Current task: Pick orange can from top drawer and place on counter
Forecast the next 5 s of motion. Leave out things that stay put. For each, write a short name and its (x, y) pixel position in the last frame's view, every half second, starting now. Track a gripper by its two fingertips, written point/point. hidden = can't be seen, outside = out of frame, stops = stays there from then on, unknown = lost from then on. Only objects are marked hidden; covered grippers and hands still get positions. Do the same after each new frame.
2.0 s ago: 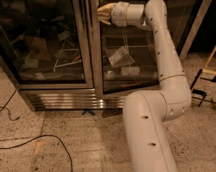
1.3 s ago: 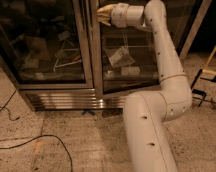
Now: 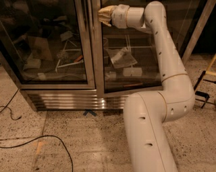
robot gripper with yellow fingers: (99, 12)/(99, 19) (100, 12)/(100, 20) (100, 13)/(100, 20) (100, 13)/(101, 20) (100, 13)/(101, 20) (100, 13)/(101, 20) (100, 13)/(101, 20) (100, 11)/(103, 33) (100, 8)/(105, 38) stops

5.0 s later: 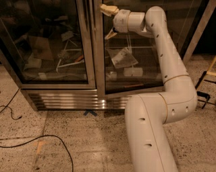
robot gripper with yellow fingers: (101, 7)/(105, 39) (101, 7)/(105, 39) (101, 7)/(106, 40) (102, 6)/(110, 40) (102, 6)/(110, 39) (101, 6)/(107, 38) (101, 6)/(105, 36) (101, 6)/(106, 39) (101, 6)/(106, 43) (101, 6)/(107, 45) (101, 6)/(106, 45)

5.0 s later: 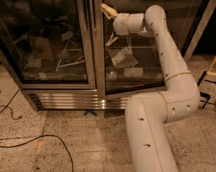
robot gripper with yellow fingers: (101, 6)/(106, 45) (101, 6)/(106, 46) (101, 6)/(105, 47) (100, 7)/(104, 49) (100, 8)/(100, 46) (100, 9)/(96, 37) (100, 10)/(95, 30) (100, 10)/(95, 30) stops

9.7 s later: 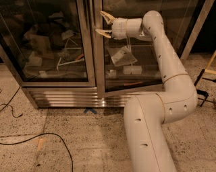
robot gripper with yellow fingers: (100, 12)/(96, 30) (100, 12)/(96, 30) (100, 12)/(96, 30) (100, 12)/(96, 30) (100, 12)/(96, 30) (100, 12)/(96, 30) (100, 12)/(96, 30) (100, 12)/(96, 32) (100, 11)/(99, 43) (101, 10)/(103, 51) (100, 10)/(102, 51)

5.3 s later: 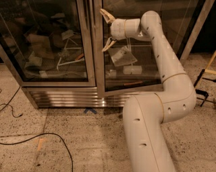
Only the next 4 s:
robot gripper with yellow fingers: (100, 10)/(102, 51) (100, 10)/(102, 51) (100, 12)/(101, 52) (100, 15)/(99, 53) (97, 19)/(96, 53) (91, 28)/(91, 42) (89, 34)/(90, 36) stops

